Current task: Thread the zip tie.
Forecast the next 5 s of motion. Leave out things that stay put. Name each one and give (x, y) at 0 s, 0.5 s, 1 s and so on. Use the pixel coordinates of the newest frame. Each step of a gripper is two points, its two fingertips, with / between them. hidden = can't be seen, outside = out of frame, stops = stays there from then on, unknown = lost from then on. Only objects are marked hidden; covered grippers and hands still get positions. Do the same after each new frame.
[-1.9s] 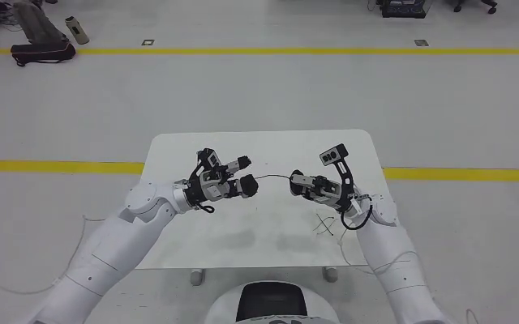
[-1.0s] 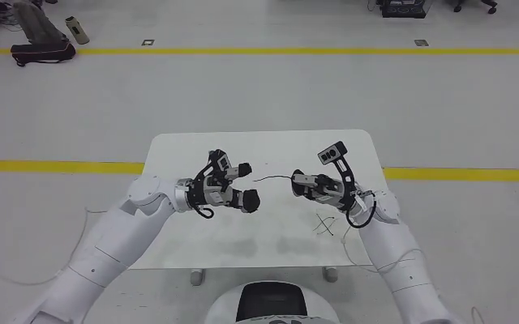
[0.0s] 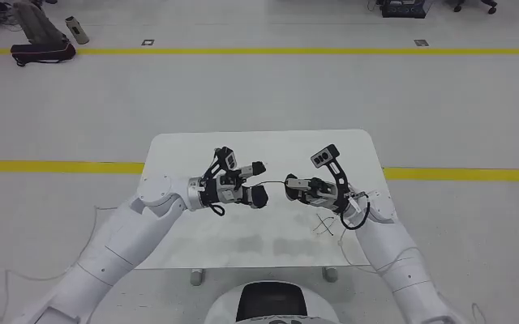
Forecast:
black zip tie: (268, 182) (263, 184) (262, 186) (262, 190) (263, 190) (265, 191) (266, 194) (266, 198) (265, 202) stops
robot's left gripper: (266, 198)/(261, 165) (270, 197)/(268, 173) (270, 192)/(269, 176) (269, 193)/(269, 179) (270, 193)/(270, 183) (267, 194)/(269, 186) (265, 195)/(267, 186) (268, 202)/(270, 195) (269, 203)/(271, 198) (270, 206)/(272, 202) (271, 207)/(272, 203)
robot's right gripper: (285, 182)/(285, 183) (278, 185)/(278, 185) (278, 188)/(278, 188) (278, 192)/(278, 192) (277, 194)/(277, 194) (280, 197)/(280, 197) (282, 198)/(282, 198) (283, 201)/(282, 201) (278, 209)/(278, 209) stops

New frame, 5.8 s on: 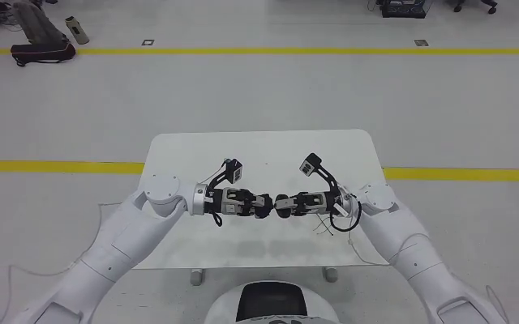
black zip tie: (259, 203) (259, 203) (259, 203) (257, 199) (254, 192) (252, 188) (251, 188) stops
robot's left gripper: (272, 205)/(272, 205) (272, 205)/(272, 204) (273, 205)/(273, 205) (270, 198)/(270, 198) (270, 194)/(270, 194) (265, 186)/(265, 186) (265, 187)/(265, 187) (263, 187)/(263, 187) (262, 184)/(262, 184) stops
robot's right gripper: (274, 205)/(274, 205) (274, 205)/(274, 205) (273, 205)/(273, 205) (285, 188)/(281, 194) (309, 173)/(290, 192) (308, 170)/(300, 185) (307, 172)/(309, 184) (301, 186)/(326, 191) (300, 185)/(327, 191) (303, 186)/(335, 197) (303, 191)/(337, 199)

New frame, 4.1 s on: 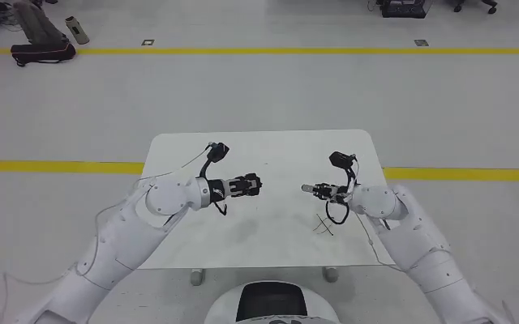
robot's right gripper: (300, 186)/(330, 194) (303, 186)/(335, 197) (304, 190)/(338, 199) (302, 192)/(339, 201) (301, 195)/(337, 205) (301, 200)/(341, 212) (305, 202)/(344, 215) (310, 207)/(350, 223) (313, 209)/(352, 226) (311, 209)/(349, 225) (321, 214)/(340, 224)

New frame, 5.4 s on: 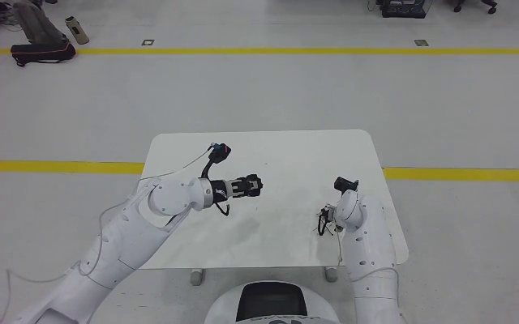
robot's right gripper: (321, 217)/(337, 224) (318, 218)/(335, 225) (318, 219)/(331, 225) (317, 220)/(328, 224) (317, 219)/(327, 223) (323, 220)/(323, 220) (327, 218)/(327, 218) (325, 214)/(325, 214) (327, 211)/(327, 211) (326, 213)/(328, 213) (323, 212)/(332, 215)

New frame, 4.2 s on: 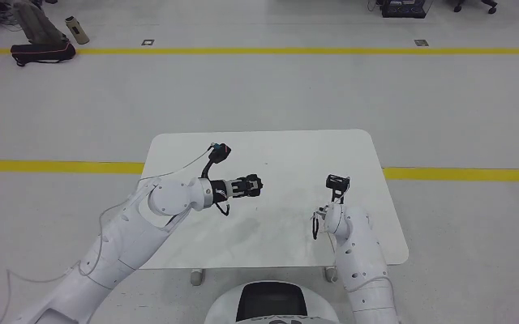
black zip tie: (322, 215) (323, 216) (324, 217) (324, 217) (323, 215) (324, 211) (329, 203) (333, 196) (333, 184) (329, 171) (325, 170)
robot's right gripper: (326, 212)/(327, 212) (322, 212)/(332, 215) (323, 214)/(332, 216) (324, 216)/(336, 219) (328, 218)/(329, 218) (329, 216)/(330, 216) (335, 210)/(336, 211) (331, 192)/(331, 192) (326, 182)/(326, 182) (324, 170)/(324, 170) (320, 167)/(320, 167)

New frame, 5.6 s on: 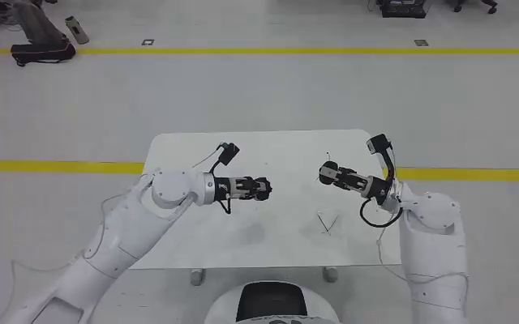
black zip tie: (256, 189) (262, 189) (268, 190) (274, 190) (274, 193) (276, 194) (275, 196) stops
black zip tie: (324, 168) (320, 170) (315, 172) (311, 173) (307, 175) (305, 174) (304, 176) (303, 177) (300, 178) stops
robot's left gripper: (270, 187)/(270, 187) (279, 191)/(279, 191) (284, 190)/(284, 190) (287, 190)/(287, 190) (287, 195)/(287, 194) (289, 194)/(289, 194) (289, 199)/(289, 198) stops
robot's right gripper: (318, 170)/(318, 170) (316, 165)/(316, 165) (307, 174)/(307, 174) (304, 174)/(304, 174) (299, 177)/(300, 177) (298, 176)/(298, 176) (295, 178)/(296, 178) (296, 179)/(296, 179) (293, 179)/(293, 179) stops

